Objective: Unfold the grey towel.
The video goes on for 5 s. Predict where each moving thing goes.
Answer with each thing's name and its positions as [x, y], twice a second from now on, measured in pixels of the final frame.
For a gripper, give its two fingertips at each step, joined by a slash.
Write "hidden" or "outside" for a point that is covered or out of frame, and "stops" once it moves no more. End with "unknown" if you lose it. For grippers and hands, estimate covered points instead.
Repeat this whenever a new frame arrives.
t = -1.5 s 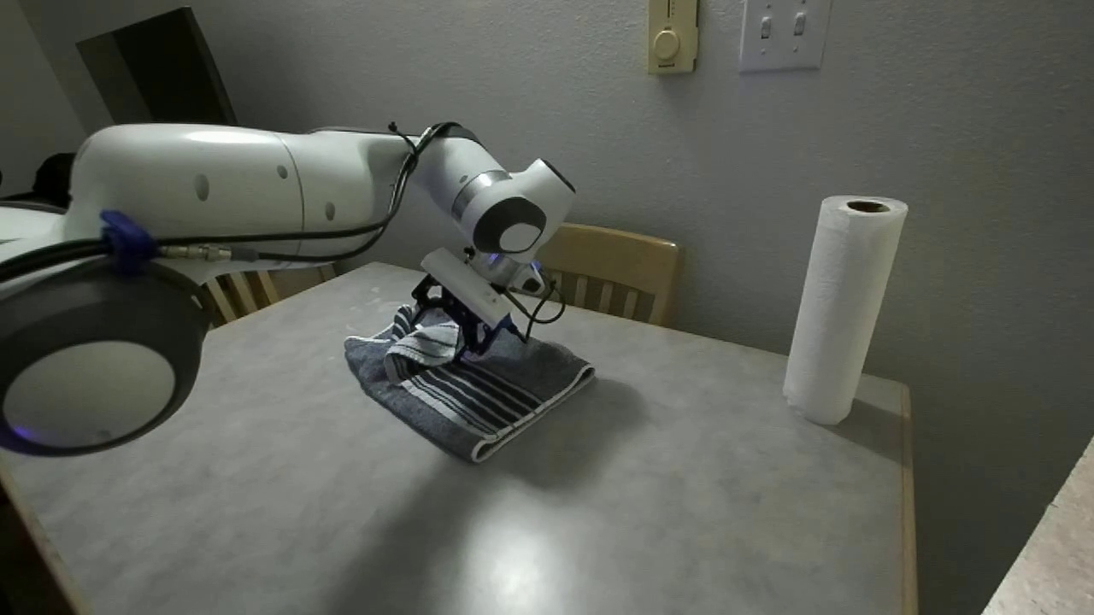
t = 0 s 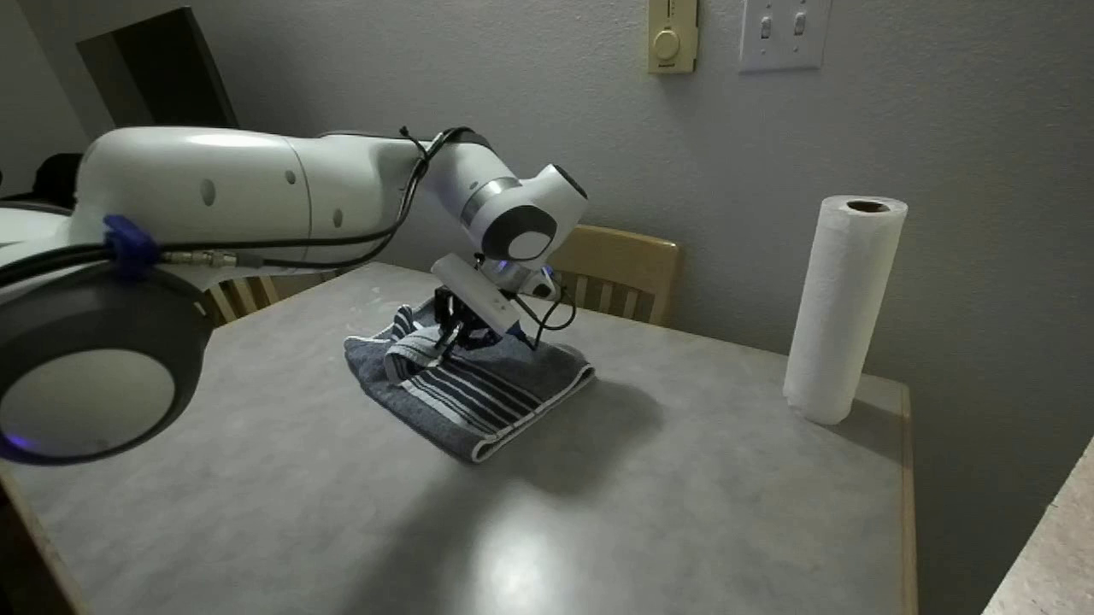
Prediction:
gripper: [445, 358]/[438, 351] [444, 355]/[443, 355] [444, 356]/[442, 353] [454, 365]/[430, 343] [455, 364]/[424, 333] [453, 364]/[425, 333] [446, 360]/[435, 348] [442, 359]/[442, 358] [439, 343]/[438, 343] [411, 307]/[410, 307] [372, 301]/[371, 301]

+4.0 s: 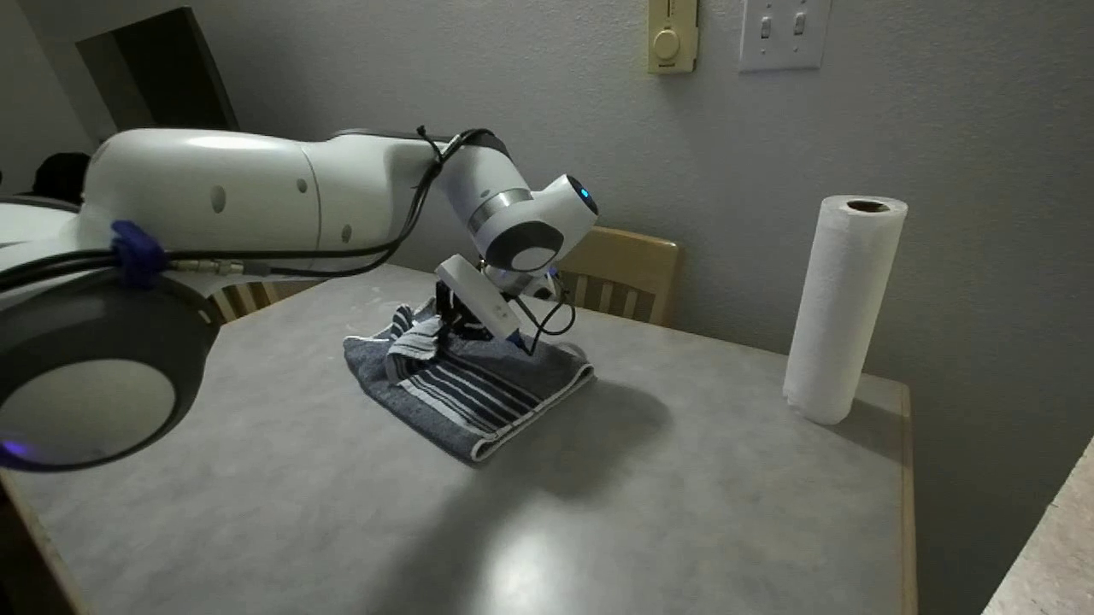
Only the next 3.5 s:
grey striped towel: [468, 378] [467, 376] [466, 374] [462, 372] [453, 371] stops
gripper: [439, 343]/[438, 343] [411, 307]/[410, 307] [372, 301]/[371, 301] [354, 301]/[353, 300] [355, 332]/[354, 332] [338, 344]/[337, 343] [345, 340]/[323, 327] [386, 328]/[338, 314]

